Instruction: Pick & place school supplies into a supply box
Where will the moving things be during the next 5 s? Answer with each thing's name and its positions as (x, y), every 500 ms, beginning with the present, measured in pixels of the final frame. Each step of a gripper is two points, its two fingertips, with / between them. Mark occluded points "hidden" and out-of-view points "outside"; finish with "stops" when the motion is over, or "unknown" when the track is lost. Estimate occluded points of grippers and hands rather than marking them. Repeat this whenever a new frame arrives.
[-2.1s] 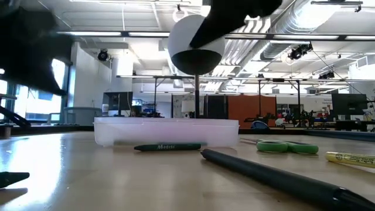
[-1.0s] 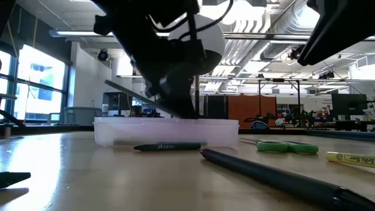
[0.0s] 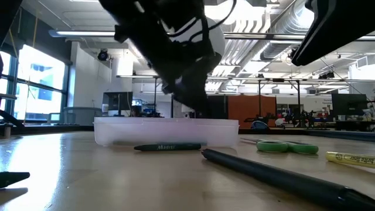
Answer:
green-handled scissors: (279, 146) (279, 146) (285, 146) (287, 142) (237, 52) (221, 81) (206, 110) (194, 131) hidden hidden hidden
robot's left gripper: (206, 114)/(211, 116) (229, 65)/(236, 62) (210, 31)/(217, 27) outside outside outside outside outside outside outside outside
robot's right gripper: (295, 64)/(293, 62) (293, 126)/(295, 124) (288, 149)/(291, 147) (291, 137)/(291, 137) (246, 52)/(246, 52) (204, 90)/(204, 90) (199, 119)/(199, 119) (197, 119)/(196, 116) (195, 112)/(195, 109) (193, 107)/(193, 104) (191, 104)/(190, 102)

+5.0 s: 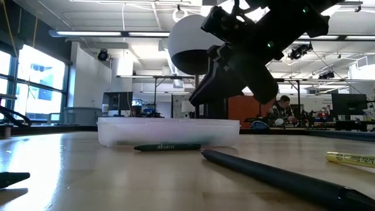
robot's right gripper: (191, 104)/(190, 102) (187, 100)/(187, 98) (187, 100)/(187, 98) (188, 101)/(188, 99) (188, 101)/(188, 99) (188, 101)/(188, 99) (190, 103)/(189, 101) (189, 103)/(189, 102) (189, 103)/(189, 102) (191, 105)/(190, 103) (206, 77)/(205, 76)

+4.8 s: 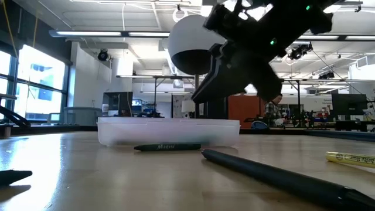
black retractable gel pen: hidden hidden (128, 149) (165, 148) stops
robot's left gripper: outside outside (120, 143)/(118, 144) (143, 142)/(143, 143) (146, 128)/(144, 130) (163, 63)/(162, 63) (144, 4)/(144, 4) outside (121, 8)/(123, 8) (161, 26)/(161, 25) outside
robot's right gripper: (194, 101)/(193, 100) (234, 22)/(233, 23) (270, 7)/(269, 8) (283, 5)/(281, 7) (273, 33)/(267, 39) (232, 21)/(227, 34) outside outside (333, 39)/(327, 46) (332, 108)/(328, 108) (300, 43)/(296, 48)

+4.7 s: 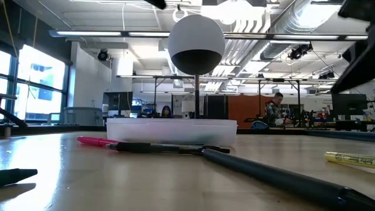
yellow highlighter: (354, 159) (354, 159) (354, 159) (350, 156) (330, 140) (310, 124) hidden hidden hidden hidden hidden
robot's left gripper: (166, 9)/(166, 8) outside outside outside outside outside outside stops
robot's right gripper: (338, 87)/(334, 89) (270, 58)/(262, 62) outside/(355, 72) outside outside outside (173, 59)/(173, 58) (162, 97)/(162, 96) (159, 94)/(160, 92) (153, 80)/(153, 80) (194, 93)/(194, 96)

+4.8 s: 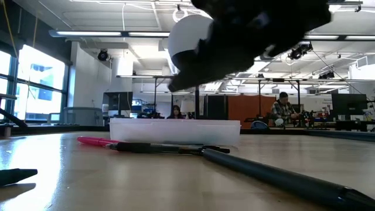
matte black pen: (288, 181) (284, 181) (279, 181) (272, 179) (265, 168) (252, 165) (246, 163) (212, 98) (187, 87) hidden hidden
robot's right gripper: (172, 84)/(170, 86) (218, 123)/(220, 126) (209, 165)/(213, 161) (188, 173)/(191, 164) (206, 196)/(205, 190) (220, 205)/(219, 188) outside/(231, 210) (194, 86)/(193, 85) (177, 110)/(178, 109) (175, 106)/(177, 103) (240, 24)/(239, 26)

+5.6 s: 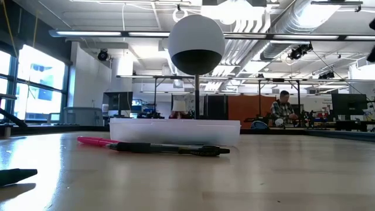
blue pencil: hidden hidden hidden hidden (347, 146) (346, 147) (346, 147) (346, 147) (344, 142) (291, 99) (208, 90)
robot's right gripper: outside/(370, 57) outside outside outside (299, 125)/(299, 125) (311, 125)/(307, 126) (326, 114)/(321, 113) (313, 161)/(313, 154) (310, 161)/(310, 161) (242, 89)/(242, 89) (145, 83)/(145, 83)

